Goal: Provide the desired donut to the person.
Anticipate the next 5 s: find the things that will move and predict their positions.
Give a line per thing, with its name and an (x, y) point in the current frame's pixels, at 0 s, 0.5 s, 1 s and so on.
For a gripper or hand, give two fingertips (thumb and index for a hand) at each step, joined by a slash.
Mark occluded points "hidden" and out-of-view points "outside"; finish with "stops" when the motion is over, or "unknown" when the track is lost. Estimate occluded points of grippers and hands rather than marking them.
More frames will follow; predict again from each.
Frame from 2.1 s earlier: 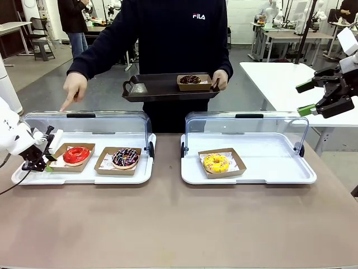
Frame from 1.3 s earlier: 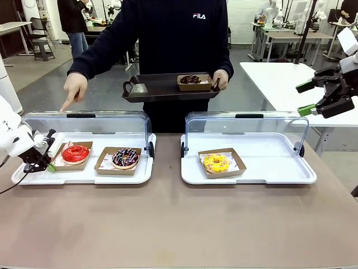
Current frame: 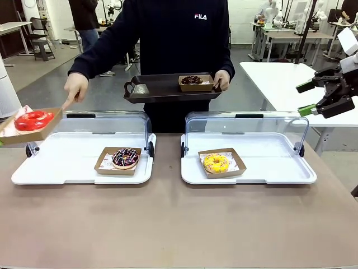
red donut in cardboard box: (30, 124) (26, 123) (27, 123) (27, 123) (27, 123) (27, 123) (27, 123) (63, 114) (111, 97) (137, 98) (145, 101)
dark serving tray: (173, 88) (173, 89) (172, 89) (169, 87) (168, 96) (166, 105) stops
chocolate donut in cardboard box: (196, 83) (196, 83) (196, 84) (194, 83) (194, 91) (195, 99) stops
hand on the left: (79, 101)/(62, 110) (80, 101)/(62, 110) (130, 87)/(124, 94) (125, 83)/(120, 91) (118, 93)/(113, 100) (111, 103)/(106, 109) stops
hand on the right: (215, 86)/(223, 90) (215, 87)/(223, 91) (215, 87)/(223, 91) (213, 86)/(220, 91) (216, 94)/(224, 99) (219, 103)/(227, 107) stops
robot's left gripper: (0, 145)/(0, 145) outside outside outside outside outside outside (33, 133)/(33, 133) (106, 100)/(106, 99) (120, 109)/(120, 109) (127, 111)/(128, 109)

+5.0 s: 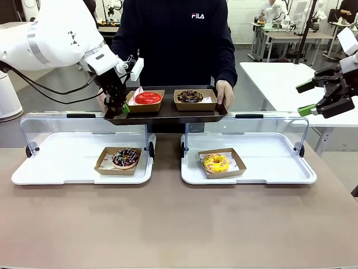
red donut in cardboard box: (145, 101) (145, 102) (145, 102) (145, 102) (146, 98) (149, 89) (163, 86) (209, 82) (253, 79) (282, 85) (299, 97)
dark serving tray: (166, 105) (166, 105) (166, 105) (166, 105) (166, 102) (169, 93) (180, 89) (220, 83) (256, 79) (280, 83) (292, 94)
chocolate donut in cardboard box: (195, 99) (195, 99) (195, 99) (195, 99) (194, 97) (193, 88) (201, 84) (232, 76) (256, 70) (274, 76) hidden
hand on the left: (111, 103)/(106, 109) (111, 103)/(106, 109) (111, 103)/(106, 109) (111, 103)/(106, 109) (113, 100)/(107, 107) (122, 91)/(117, 99) (136, 88)/(133, 95) (190, 85)/(189, 94) (254, 86)/(252, 93) (296, 95)/(294, 102) (312, 102)/(311, 109)
hand on the right: (219, 103)/(227, 108) (219, 103)/(227, 108) (219, 103)/(227, 108) (219, 103)/(227, 107) (218, 100)/(226, 105) (214, 90)/(221, 96) (221, 82)/(227, 88) (249, 72)/(253, 75) (260, 64)/(264, 67) (270, 68)/(274, 70) outside
robot's left gripper: (127, 111)/(128, 109) (128, 111)/(131, 102) (125, 111)/(130, 95) (122, 110)/(129, 92) (120, 110)/(128, 93) (121, 110)/(129, 93) (121, 110)/(129, 93) (105, 98)/(111, 79) (56, 104)/(59, 83) (24, 111)/(31, 88) outside/(12, 91)

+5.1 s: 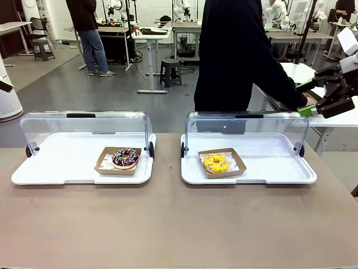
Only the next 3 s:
hand on the left: (314, 103)/(313, 110) (318, 109)/(316, 115) (321, 113)/(318, 119) outside outside outside outside
robot's left gripper: outside/(11, 91) outside outside stops

